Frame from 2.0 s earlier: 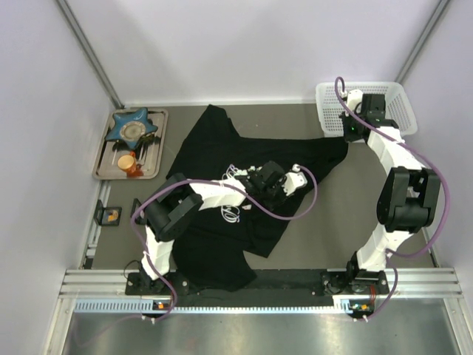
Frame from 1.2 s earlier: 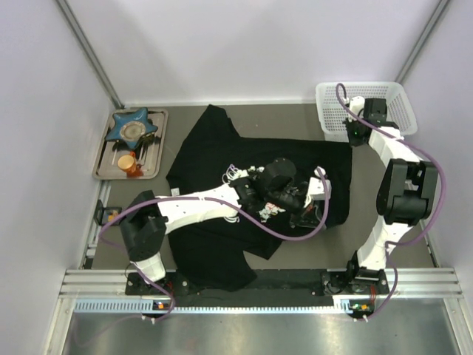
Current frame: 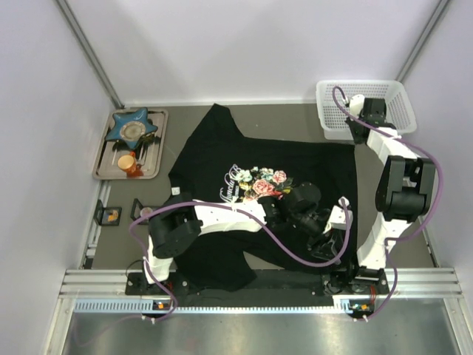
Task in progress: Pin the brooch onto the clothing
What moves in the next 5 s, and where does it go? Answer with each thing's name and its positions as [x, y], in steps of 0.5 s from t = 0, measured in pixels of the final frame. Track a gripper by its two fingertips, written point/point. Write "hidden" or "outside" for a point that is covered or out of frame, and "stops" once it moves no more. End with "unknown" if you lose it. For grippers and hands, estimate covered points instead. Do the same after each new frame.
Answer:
left gripper: [314, 253]/[337, 261] [302, 217]/[319, 221] [239, 142]/[253, 137] [214, 134]/[224, 128] [198, 138]/[209, 129] [188, 146]/[200, 139] [186, 143]/[198, 138] [186, 120]/[197, 114] [205, 118]/[214, 112] [209, 117]/[216, 110] [216, 116]/[222, 111]
right gripper: [355, 143]/[358, 143] [349, 151]/[362, 146] [341, 166]/[353, 162] [314, 151]/[327, 149] [250, 112]/[260, 116] [229, 122]/[238, 128] stops

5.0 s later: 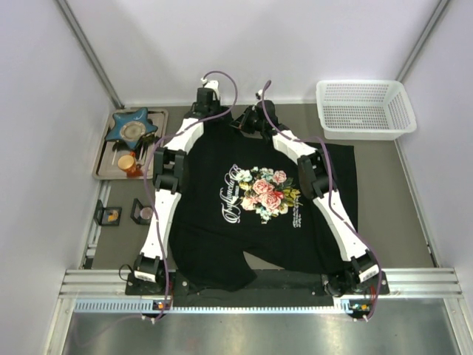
left gripper: [217, 116]/[222, 111] [214, 120]/[217, 117] [200, 143]/[202, 142] [188, 171]/[191, 171] [190, 182]/[193, 182] [194, 190]/[197, 190] [198, 189]/[201, 189] [199, 189]/[202, 189] [198, 187]/[201, 187] [196, 171]/[199, 170] [202, 135]/[205, 133]
right gripper: [230, 124]/[239, 129] [228, 129]/[239, 134] [234, 133]/[247, 136] [241, 135]/[254, 137] [235, 146]/[248, 145] [235, 149]/[246, 147] [236, 152]/[247, 150] [236, 152]/[244, 150] [236, 149]/[239, 149] [236, 140]/[238, 140] [239, 115]/[241, 117]

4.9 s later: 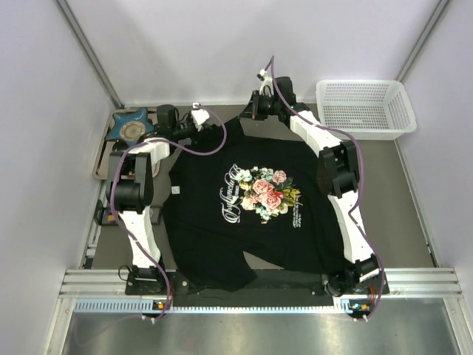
left gripper: [202, 136]/[205, 135] [202, 125]/[204, 123] [202, 114]/[204, 112] [203, 110]/[207, 108] [197, 111]/[207, 104] [180, 113]/[190, 98] [172, 170]/[182, 160] [169, 181]/[178, 173] [167, 178]/[176, 171] stops
right gripper: [239, 115]/[241, 117] [239, 114]/[242, 116] [240, 113]/[243, 116] [240, 115]/[244, 118] [236, 108]/[247, 117] [247, 122]/[264, 134] [234, 240]/[254, 239] [222, 272]/[241, 268] [210, 275]/[227, 273] [204, 273]/[221, 272] [212, 261]/[230, 259]

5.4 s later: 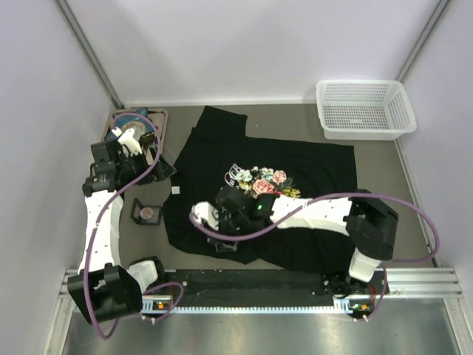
left gripper: [167, 177]/[176, 172] [167, 177]/[176, 172] [167, 179]/[176, 173] [167, 179]/[176, 173] [163, 187]/[173, 179] [153, 199]/[165, 193] [141, 212]/[154, 209] [139, 218]/[152, 215] [141, 218]/[152, 215] stops
right gripper: [218, 251]/[236, 249] [220, 253]/[234, 254] [213, 247]/[219, 249] [206, 259]/[210, 260] [206, 272]/[222, 264] [236, 243]/[258, 236] [279, 199]/[297, 199] [284, 206]/[302, 204] stops

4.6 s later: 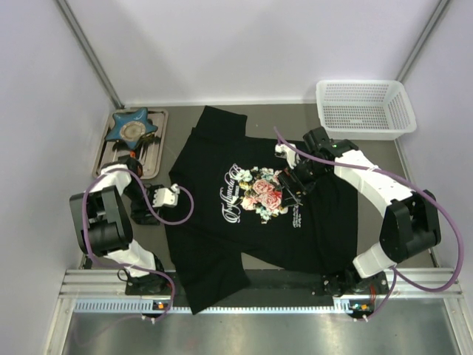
round brooch: hidden hidden hidden hidden hidden [250, 200] [250, 203] [250, 204] [256, 171] [252, 170] [250, 176]
left gripper: [143, 217]/[151, 215] [143, 217]/[149, 215] [151, 198]/[156, 198] [183, 197]/[187, 195] [222, 199]/[225, 197] [247, 202]/[249, 199] [247, 204]/[250, 202] [248, 206]/[250, 203] [231, 171]/[233, 168] [239, 173]/[238, 162] [243, 181]/[245, 173]
right gripper: [283, 206]/[302, 204] [283, 206]/[302, 204] [280, 203]/[299, 200] [271, 197]/[285, 201] [260, 191]/[268, 204] [252, 189]/[255, 205] [250, 194]/[253, 206] [251, 199]/[252, 204] [259, 169]/[261, 172] [256, 168]/[258, 171] [253, 174]/[255, 178]

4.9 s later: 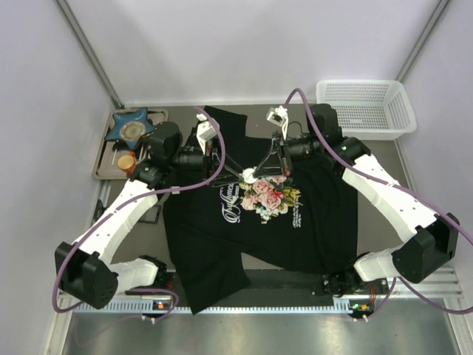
right gripper: [253, 173]/[255, 177] [253, 179]/[254, 182] [252, 179]/[254, 182] [251, 178]/[252, 181] [249, 176]/[251, 179] [251, 179]/[252, 182] [250, 179]/[252, 183] [248, 175]/[250, 179] [247, 175]/[249, 179] [248, 179]/[252, 181] [249, 184]/[255, 184]

